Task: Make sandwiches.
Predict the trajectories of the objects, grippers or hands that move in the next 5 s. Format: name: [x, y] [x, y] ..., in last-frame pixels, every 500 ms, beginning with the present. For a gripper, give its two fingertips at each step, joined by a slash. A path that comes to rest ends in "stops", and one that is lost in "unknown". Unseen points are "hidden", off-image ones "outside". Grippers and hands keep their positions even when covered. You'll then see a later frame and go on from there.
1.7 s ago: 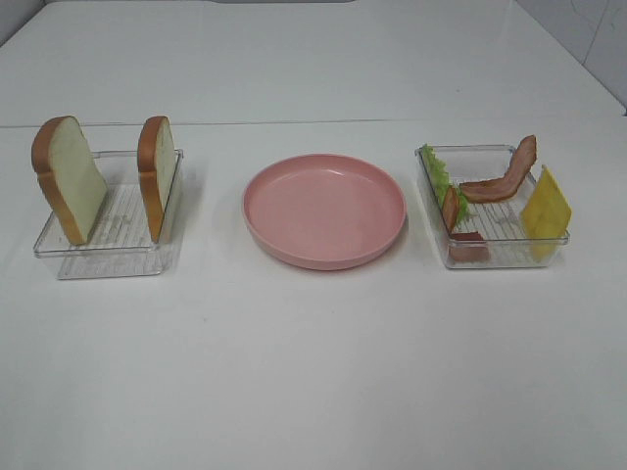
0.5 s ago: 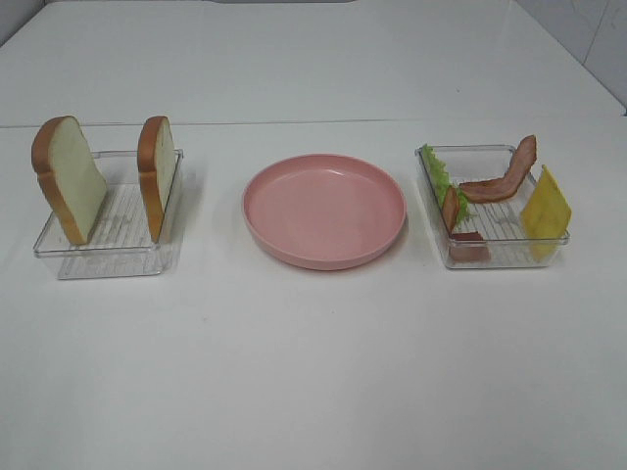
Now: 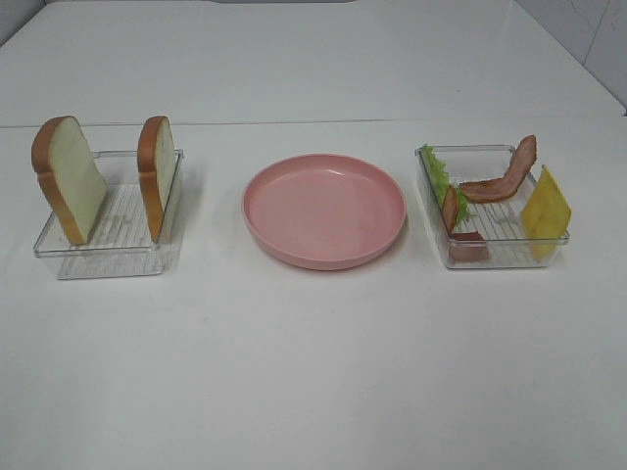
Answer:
white bread slice: [157, 178] [157, 178] [157, 178] [157, 178] [157, 178] [158, 179] [160, 161] [187, 114] [269, 73] [327, 139] [339, 177]
left gripper: outside outside [4, 38]/[41, 29] [48, 78]/[154, 72] [121, 146]/[210, 142] [140, 155]/[197, 154] [148, 128]/[174, 132] [171, 79]/[196, 82] [245, 35]/[268, 35] [303, 110]/[325, 107] [310, 153]/[345, 146]

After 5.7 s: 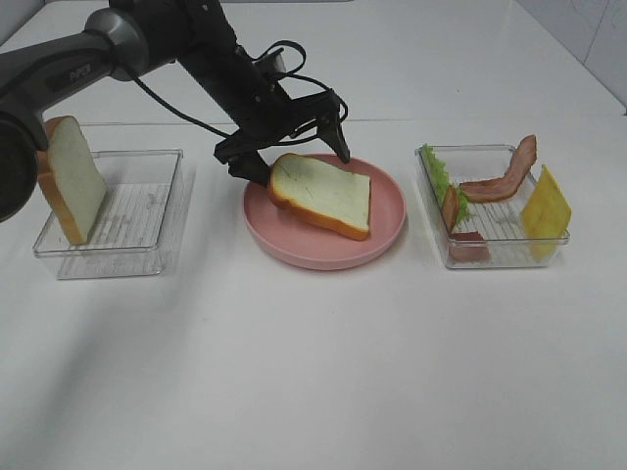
left gripper: [268, 183]/[347, 162] [244, 133]/[323, 123] [221, 59]/[307, 56] outside outside outside outside outside outside outside outside

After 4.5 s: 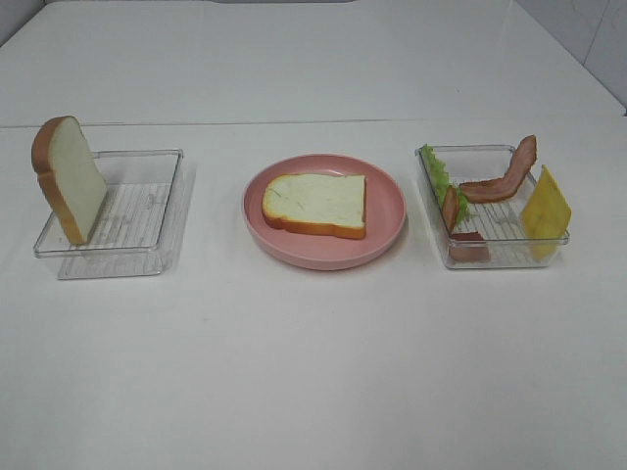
right gripper: outside outside outside outside outside [574, 210]/[625, 211] [520, 124]/[615, 122] [434, 113]/[515, 106] [406, 154]/[476, 145] [413, 165]/[467, 158] [421, 176]/[457, 171]

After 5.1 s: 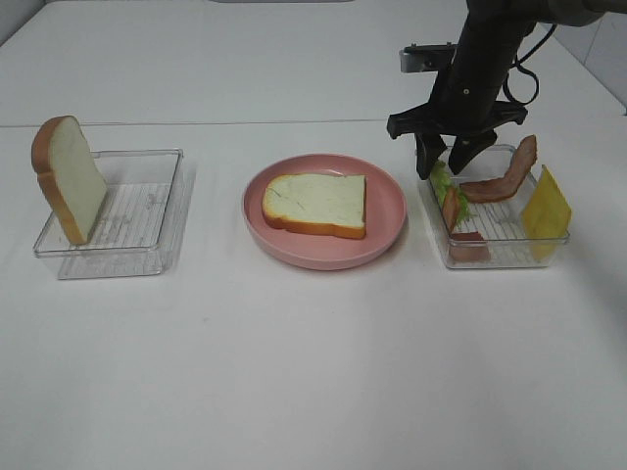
green lettuce leaf: [443, 185] [445, 183] [454, 141] [361, 118] [261, 146] [299, 179] [317, 193] stops
right gripper: [423, 179]/[455, 174] [436, 176]/[444, 172] [453, 132]/[459, 129] [359, 110]/[366, 107] [257, 137]/[264, 135] [311, 169]/[317, 167] [316, 187]/[354, 176] [339, 163]/[413, 146] [418, 102]/[502, 89] [489, 65]/[577, 59] [511, 122]/[589, 125]

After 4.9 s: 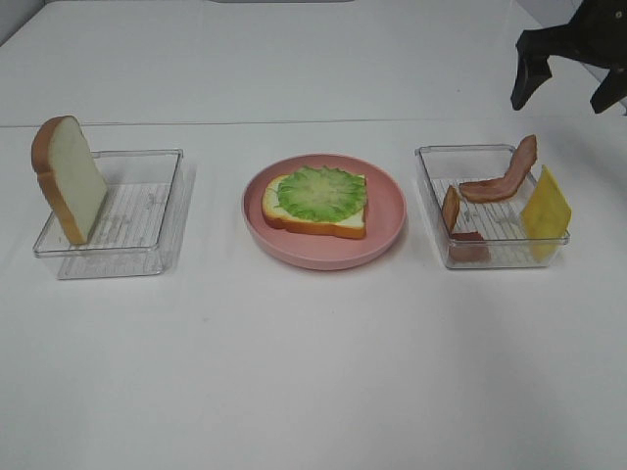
bacon strip: [506, 178] [506, 178] [506, 178] [502, 177] [443, 154] [385, 132] [354, 139] [337, 161] [320, 182] [315, 192] [315, 193]
right gripper: [516, 110]/[597, 113] [496, 155]/[566, 158] [506, 159]/[545, 160] [513, 159]/[521, 157] [449, 132]/[457, 130] [386, 105]/[393, 103] [349, 116]/[367, 110] [327, 147]/[360, 134] [304, 178]/[353, 158] [312, 183]/[378, 153] [368, 122]/[449, 91]

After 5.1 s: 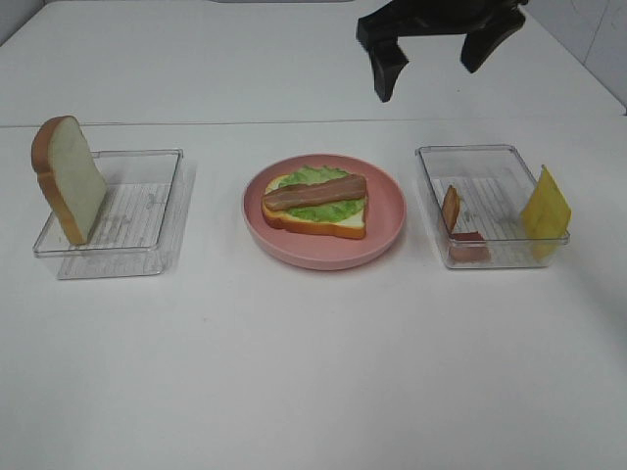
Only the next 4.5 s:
bacon strip: [461, 229] [461, 229] [461, 229] [461, 229] [461, 229] [462, 229] [463, 231] [470, 193] [426, 115] [328, 120]
right gripper: [385, 102]/[470, 71] [459, 81]/[555, 63] [460, 130]/[559, 117] [437, 175]/[531, 168] [415, 217]/[498, 209] [417, 226]/[479, 218] [444, 222]/[464, 215] [460, 177]/[468, 173] [423, 99]/[432, 95] [325, 107]/[334, 102]

